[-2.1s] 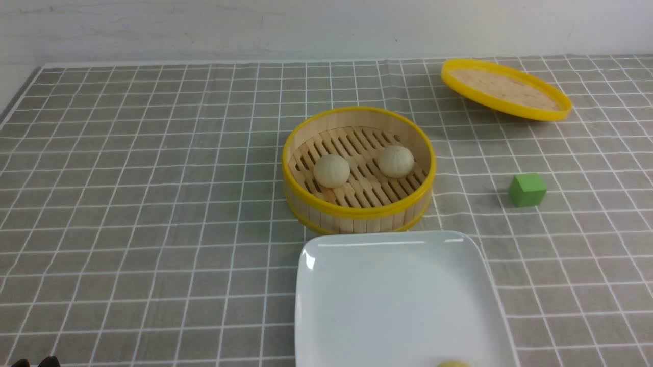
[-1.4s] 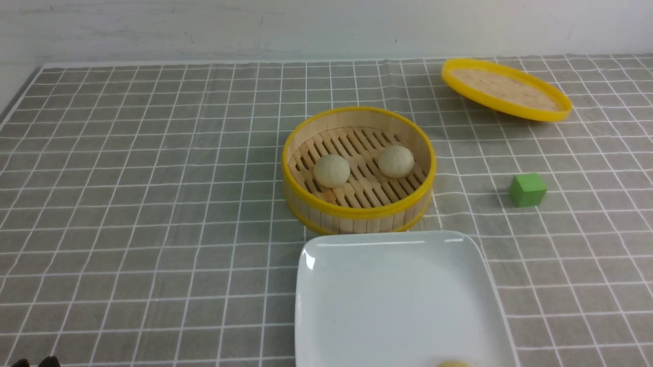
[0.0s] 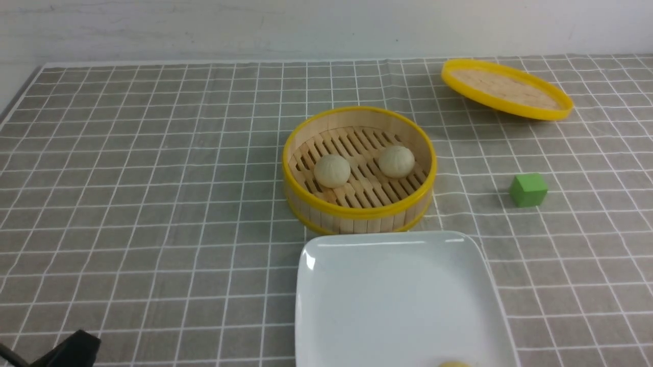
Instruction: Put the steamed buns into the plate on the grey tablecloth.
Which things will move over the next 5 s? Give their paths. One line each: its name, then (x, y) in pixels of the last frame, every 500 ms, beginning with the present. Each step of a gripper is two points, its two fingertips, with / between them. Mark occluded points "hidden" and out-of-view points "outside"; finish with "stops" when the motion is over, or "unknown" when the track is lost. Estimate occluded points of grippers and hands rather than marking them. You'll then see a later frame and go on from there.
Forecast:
pale steamed bun: (395, 161) (395, 161) (396, 161) (397, 161) (459, 156) (437, 321) (438, 328) stops
pale steamed bun: (332, 170) (332, 170) (332, 170) (332, 170) (332, 170) (332, 170) (332, 170) (331, 171) (329, 163) (334, 168) (366, 316)
robot's left gripper: (85, 355)/(90, 341) (115, 365)/(116, 364) outside/(138, 366) outside/(144, 360) outside/(146, 359) (127, 359)/(146, 348) (137, 239)/(161, 228) (311, 161)/(348, 158) (323, 174)/(346, 175) (336, 161)/(338, 162) (365, 306)/(373, 308)
robot's right gripper: outside outside (449, 191)/(474, 185) (386, 163)/(404, 156) (463, 157)/(466, 156) (425, 318)/(444, 308) (502, 254)/(536, 234) (602, 275)/(602, 275) (587, 253)/(587, 253) (584, 249)/(585, 249) outside

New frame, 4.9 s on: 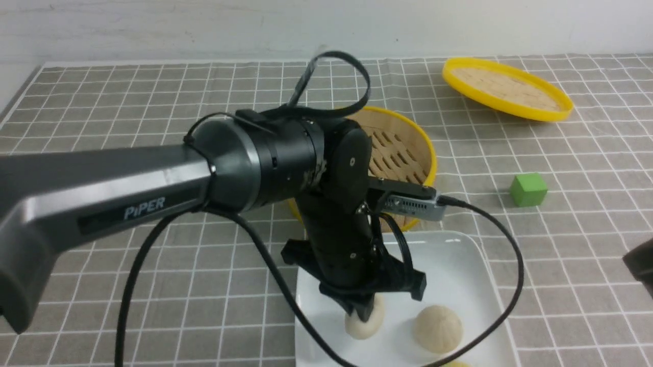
robot's left gripper: (362, 312)/(366, 313) (355, 298)/(398, 310) (342, 233)/(372, 241) (355, 232)/(355, 232) (355, 227)/(355, 227) (341, 201)/(342, 201) (207, 133)/(209, 133) (14, 256)/(18, 257) (115, 279)/(119, 280) (139, 286)/(144, 287) (38, 355)/(44, 355)
robot's right gripper: (633, 264)/(634, 264) outside outside outside outside outside outside outside stops

